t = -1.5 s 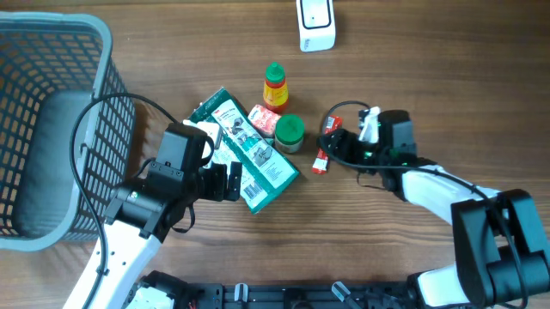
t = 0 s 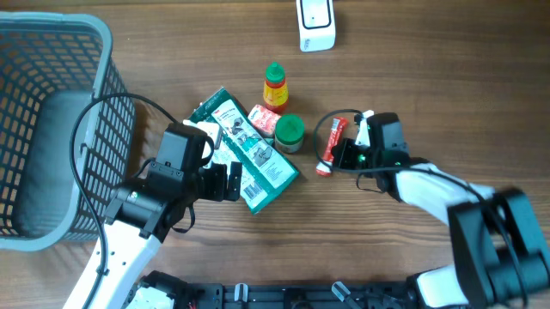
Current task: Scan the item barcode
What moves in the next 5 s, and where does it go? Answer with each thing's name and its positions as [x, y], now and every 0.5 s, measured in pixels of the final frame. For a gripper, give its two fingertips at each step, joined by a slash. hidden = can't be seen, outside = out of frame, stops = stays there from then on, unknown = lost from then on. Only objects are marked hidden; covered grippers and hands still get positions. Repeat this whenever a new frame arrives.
red stick sachet: [332, 147] [338, 151] [344, 156] [345, 158] [345, 158] [343, 155] [342, 140] [339, 118] [333, 108] [317, 115] [316, 116]
robot's right gripper: [334, 150]/[334, 150] [345, 136]/[345, 136] [339, 156]/[354, 157] [335, 163]/[359, 165] [337, 168]/[354, 171] [345, 171]/[349, 172] [338, 159]/[339, 159] [342, 135]/[342, 135] [341, 132]/[342, 132] [326, 130]/[327, 130] [318, 158]/[318, 158]

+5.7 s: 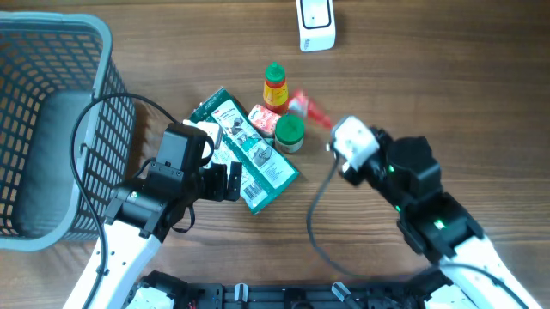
red stick sachet: [319, 116] [343, 73] [368, 31] [357, 11] [344, 5] [345, 3] hidden hidden hidden hidden hidden
robot's right gripper: [336, 125]/[336, 124] [364, 57]/[364, 57] [380, 37]/[380, 37] [364, 10]/[364, 10] [351, 9]/[351, 9] outside [348, 6]/[348, 6] outside [486, 25]/[487, 24] outside outside

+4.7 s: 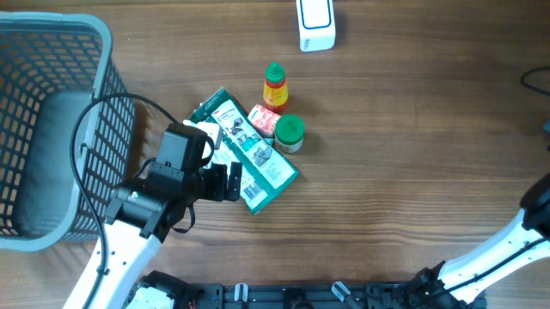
small jar with green lid: [290, 134] [290, 134] [290, 134] [290, 134] [290, 134] [290, 134] [290, 134] [293, 134] [345, 126] [347, 112] [344, 115]
robot's right gripper: outside [536, 122]/outside [484, 52]/[500, 91] [365, 64]/[376, 107] [293, 97]/[316, 132] [282, 107]/[319, 124] [275, 126]/[309, 129] [282, 126]/[308, 127] [332, 114]/[359, 116] [331, 100]/[362, 105] [329, 95]/[364, 115]

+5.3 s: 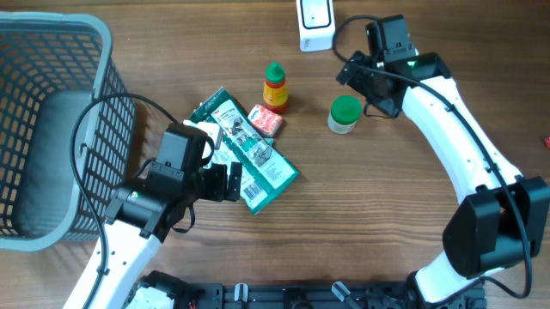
small jar with green lid: [344, 115] [344, 115] [344, 115] [346, 116] [348, 117] [354, 121] [359, 125] stops
robot's right gripper: [346, 76]/[382, 98] [338, 84]/[379, 77] [319, 106]/[350, 85] [328, 116]/[349, 103] [340, 107]/[365, 105] [346, 109]/[373, 138] [344, 91]/[376, 120] [337, 101]/[376, 91] [333, 101]/[371, 91] [336, 109]/[373, 98] [338, 133]/[373, 123]

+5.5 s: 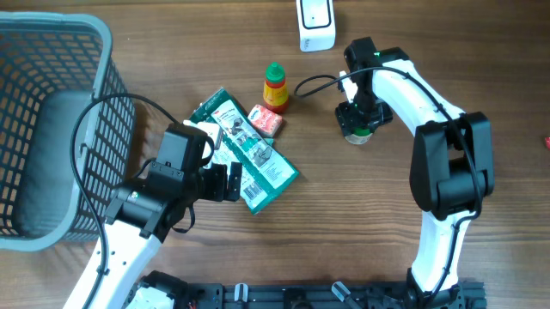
small jar with green lid: [360, 125] [358, 125] [356, 126] [352, 129] [347, 133] [347, 138] [357, 145] [345, 145] [316, 152] [307, 158] [358, 139]
robot's right gripper: [346, 133]/[370, 126] [342, 131]/[369, 128] [333, 127]/[368, 124] [338, 133]/[368, 131] [340, 132]/[364, 133] [332, 133]/[354, 145] [343, 139]/[363, 157] [331, 136]/[348, 157] [301, 146]/[322, 165] [285, 152]/[308, 169] [339, 136]/[367, 150]

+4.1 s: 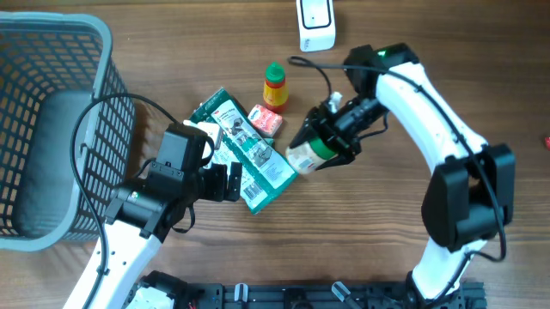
small jar with green lid: [309, 154] [306, 159] [371, 134] hidden hidden hidden [323, 31] [317, 19] [325, 9] [391, 32] [514, 98]
robot's right gripper: [291, 149]/[312, 166] [288, 154]/[311, 171] [359, 121]/[388, 136] [363, 89]/[389, 104] [342, 64]/[369, 72] [322, 40]/[349, 41] [315, 24]/[341, 21] [304, 8]/[329, 4] [300, 9]/[324, 7] outside/[440, 9] [533, 92]/[548, 115]

